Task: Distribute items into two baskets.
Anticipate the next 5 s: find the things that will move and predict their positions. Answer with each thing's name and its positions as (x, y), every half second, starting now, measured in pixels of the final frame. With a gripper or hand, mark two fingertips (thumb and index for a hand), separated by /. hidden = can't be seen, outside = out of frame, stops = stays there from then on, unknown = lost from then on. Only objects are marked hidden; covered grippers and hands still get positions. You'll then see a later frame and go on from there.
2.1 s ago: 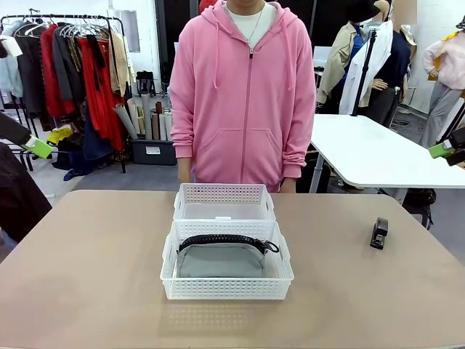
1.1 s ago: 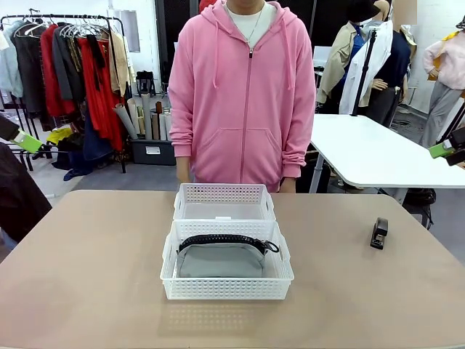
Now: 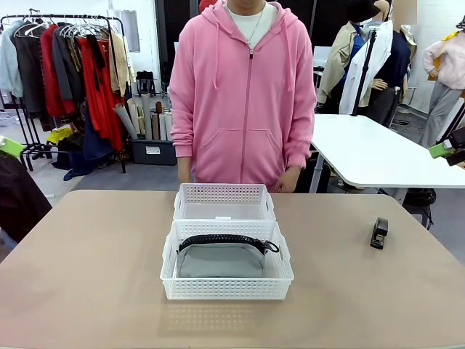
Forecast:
hand on the left: (190, 187)/(186, 194) (186, 188)/(182, 196) (178, 190)/(174, 197) (171, 190)/(167, 198) (166, 191)/(162, 199) (169, 191)/(165, 199) (174, 191)/(170, 199) (177, 190)/(173, 198) stops
hand on the right: (277, 190)/(282, 196) (311, 168)/(317, 177) (326, 181)/(352, 193) (323, 181)/(353, 192) (321, 181)/(351, 191) (325, 183)/(354, 193) (329, 184)/(359, 196) (331, 187)/(361, 199) (333, 188)/(363, 200) stops
robot's right gripper: (446, 163)/(430, 153) (446, 163)/(430, 153) (446, 163)/(430, 153) (446, 163)/(430, 153) (446, 163)/(430, 154) (430, 173)/(405, 161) (431, 193)/(397, 178) (423, 206)/(390, 189) (418, 213)/(386, 196) stops

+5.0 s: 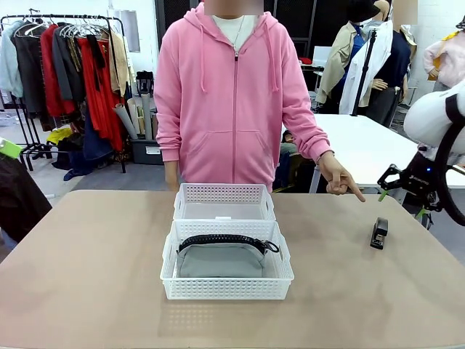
black stapler: (379, 233) (379, 233) (379, 233) (379, 233) (379, 233) (380, 233) (383, 234) (382, 234) (381, 225) (379, 210) (372, 186)
hand on the right: (335, 190)/(365, 201) (336, 191)/(366, 203) (320, 193)/(343, 204) (299, 196)/(314, 205) (279, 199)/(285, 207) (280, 202)/(284, 209) (278, 204)/(282, 211) stops
robot's right gripper: (416, 216)/(384, 199) (405, 221)/(375, 206) (403, 228)/(372, 214) (403, 236)/(372, 223) (403, 239)/(372, 226) (394, 242)/(374, 234) (389, 241)/(377, 236) (388, 240)/(378, 236) (378, 235)/(378, 235) (372, 221)/(372, 221) (372, 200)/(372, 200)

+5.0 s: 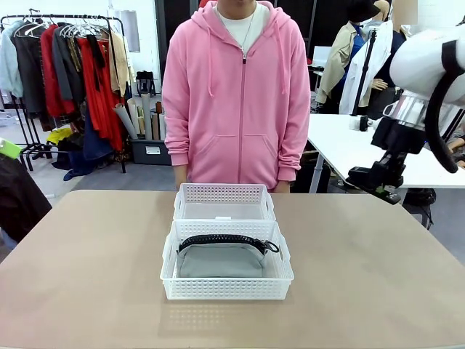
black stapler: (372, 186) (376, 170) (374, 170) (374, 170) (374, 170) (374, 170) (373, 171) (349, 173) (311, 175) (273, 178) (256, 184)
hand on the left: (185, 193)/(182, 201) (185, 193)/(181, 201) (185, 193)/(181, 201) (201, 180)/(196, 192) (218, 166)/(212, 183) (222, 162)/(217, 180) (220, 161)/(215, 178) (221, 161)/(216, 177) (223, 162)/(217, 178) (225, 162)/(218, 179) (222, 163)/(215, 180)
hand on the right: (275, 204)/(278, 211) (273, 204)/(277, 212) (273, 204)/(277, 212) (271, 204)/(275, 211) (269, 203)/(273, 210) (264, 203)/(268, 210) (263, 203)/(267, 210) (265, 203)/(269, 210) (268, 204)/(272, 211) stops
robot's right gripper: (372, 200)/(372, 200) (381, 186)/(381, 186) (379, 185)/(379, 185) (379, 185)/(379, 185) (379, 185)/(379, 185) (379, 185)/(379, 185) (379, 185)/(379, 185) (352, 186)/(352, 186) (307, 188)/(307, 188) (279, 190)/(279, 190) (256, 194)/(256, 194)

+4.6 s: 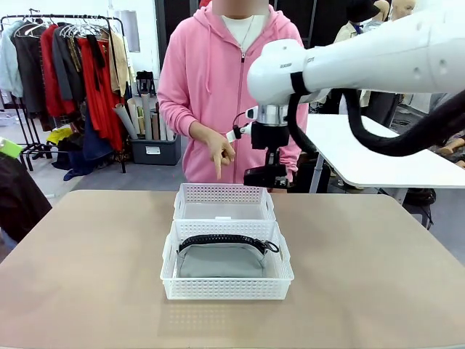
black stapler: (265, 178) (253, 185) (241, 193) (237, 202) (236, 208) (235, 211) stops
hand on the left: (226, 162)/(219, 180) (221, 163)/(214, 180) (217, 164)/(209, 181) (216, 165)/(209, 182) (216, 165)/(209, 181) (213, 163)/(207, 176) (192, 184)/(187, 192) (186, 189)/(182, 197) stops
robot's right gripper: (275, 191)/(275, 191) (254, 194)/(254, 194) (249, 204)/(249, 204) (244, 212)/(244, 212) (243, 219)/(243, 219) (241, 221)/(242, 222) (242, 217)/(242, 223) (243, 208)/(244, 219) stops

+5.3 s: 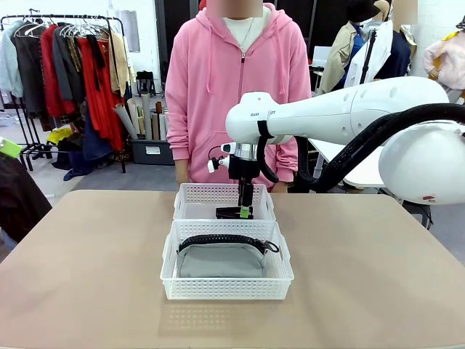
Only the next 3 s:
robot's right gripper: (244, 207)/(245, 217) (258, 189)/(257, 198) (312, 156)/(306, 160) (380, 152)/(372, 146) (415, 161)/(409, 154) (417, 174)/(410, 168) (416, 175)/(409, 169)

